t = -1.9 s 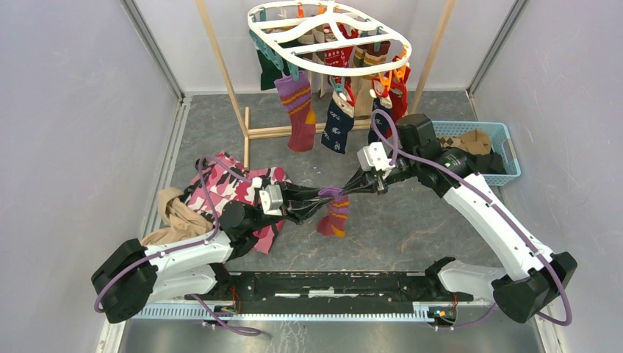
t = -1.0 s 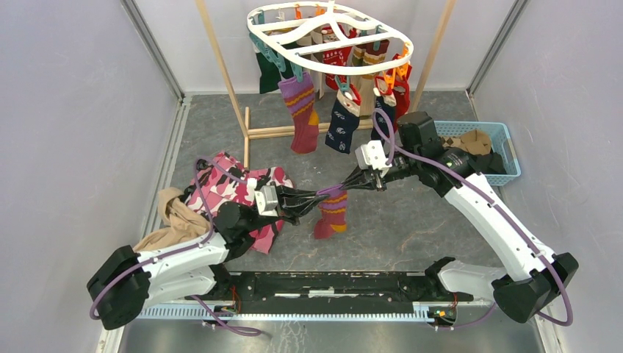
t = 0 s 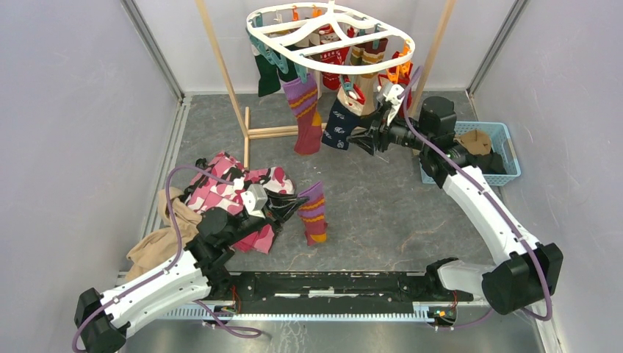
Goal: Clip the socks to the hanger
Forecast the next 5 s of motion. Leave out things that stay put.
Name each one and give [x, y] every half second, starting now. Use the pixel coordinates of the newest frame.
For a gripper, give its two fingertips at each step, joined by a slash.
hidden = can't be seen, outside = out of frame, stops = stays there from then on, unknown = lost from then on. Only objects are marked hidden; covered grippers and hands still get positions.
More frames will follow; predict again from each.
purple striped sock: [313, 214] [313, 215] [312, 216] [315, 213] [320, 210] [329, 188] [331, 190] [320, 193] [298, 194] [296, 197] [301, 200]
white round clip hanger: [331, 37] [332, 37] [333, 37] [339, 36] [345, 34] stops
robot's left gripper: [308, 196]/[308, 196] [307, 197]/[307, 197] [307, 198]/[307, 198] [309, 198]/[309, 198] [320, 191]/[320, 191] [341, 160]/[341, 160] [335, 168]/[335, 168] [321, 174]/[321, 174] [294, 169]/[294, 169] [298, 173]/[298, 173] [307, 179]/[307, 179]
robot's right gripper: [348, 137]/[356, 123] [365, 117]/[365, 117] [394, 102]/[394, 102] [415, 77]/[415, 77] [429, 58]/[429, 58] [441, 81]/[463, 70] [354, 134]/[359, 109] [352, 111]/[364, 96] [370, 100]/[385, 85] [366, 101]/[382, 78] [370, 90]/[389, 63]

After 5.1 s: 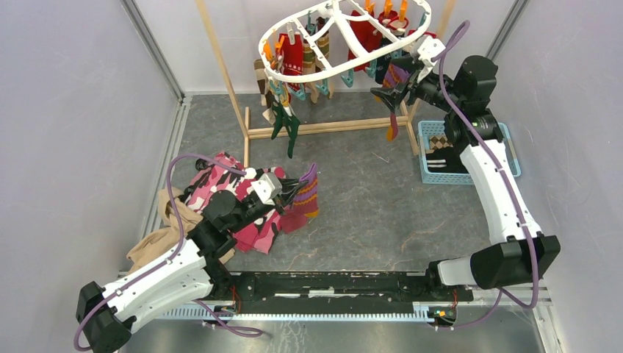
purple striped sock: [303, 201] [303, 201] [305, 202] [306, 203] [306, 202] [307, 202] [308, 202] [309, 202] [317, 195] [345, 171] [357, 155]
robot's left gripper: [308, 179]/[308, 179] [309, 180]/[309, 180] [311, 180]/[311, 180] [313, 181]/[313, 181] [313, 182]/[313, 182] [314, 181]/[314, 181] [316, 182]/[316, 182] [316, 182]/[316, 182] [319, 177]/[319, 177] [355, 144]/[355, 144] [365, 113]/[365, 113]
robot's right gripper: [372, 88]/[390, 61] [364, 84]/[379, 58] [364, 78]/[379, 51] [366, 73]/[381, 50] [364, 72]/[380, 50] [361, 66]/[379, 44] [363, 64]/[380, 45] [365, 58]/[376, 46] [367, 55]/[372, 49] stops

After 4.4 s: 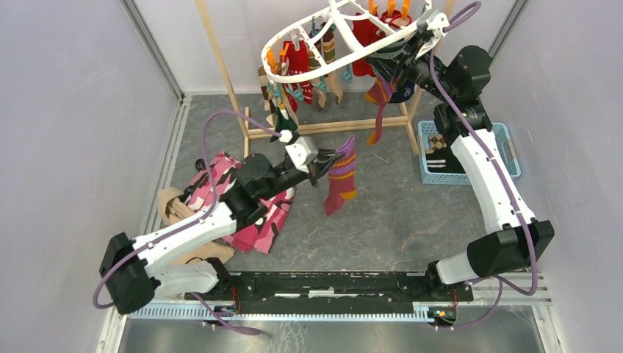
purple striped sock: [342, 176] [354, 159] [367, 143] [372, 131] [369, 123] [370, 122] [369, 121] [369, 120] [370, 120] [363, 119] [356, 120]
white round clip hanger: [347, 34] [345, 34] [344, 34] [342, 34] [340, 35] [339, 35] [338, 35] stops
robot's left gripper: [344, 152]/[344, 152] [364, 121]/[364, 121] [374, 102]/[374, 102] [377, 91]/[377, 91] [377, 86]/[377, 86] [375, 82]/[375, 82] [378, 83]/[378, 83] [376, 80]/[376, 80] [375, 79]/[375, 79] [371, 78]/[374, 78] [355, 83]/[371, 86]
robot's right gripper: [367, 54]/[371, 50] [366, 58]/[370, 53] [365, 58]/[369, 54] [362, 60]/[366, 55] [361, 60]/[365, 55] [361, 59]/[366, 55] [361, 60]/[365, 56] [361, 59]/[366, 55] [358, 63]/[366, 55] [354, 69]/[372, 53] [356, 73]/[376, 54]

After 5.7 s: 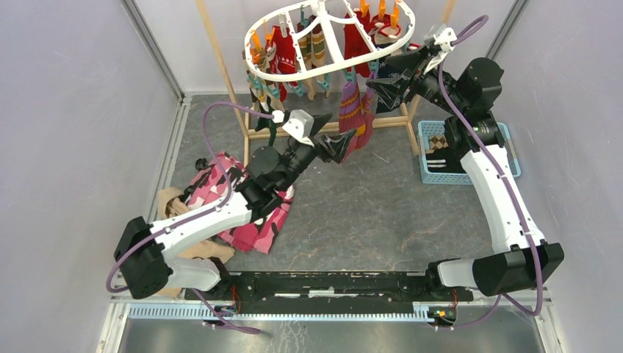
purple striped sock: [349, 117] [345, 121] [341, 122] [336, 120] [332, 119] [328, 119] [324, 120] [319, 119] [314, 118] [309, 117] [304, 116]
robot's left gripper: [334, 114]/[356, 128] [302, 152]/[325, 170] [276, 166]/[300, 183] [251, 162]/[275, 169] [248, 165]/[271, 170] [248, 165]/[271, 170] [245, 164]/[269, 170] [242, 160]/[267, 167] [245, 155]/[267, 166] [233, 144]/[256, 158] [234, 143]/[257, 157]
robot's right gripper: [369, 79]/[387, 58] [385, 98]/[403, 75] [408, 132]/[429, 109] [423, 144]/[445, 126] [424, 148]/[446, 132] [429, 151]/[452, 136] [433, 150]/[457, 136] [444, 137]/[475, 125] [442, 126]/[474, 114] [438, 125]/[470, 113] [431, 129]/[461, 113]

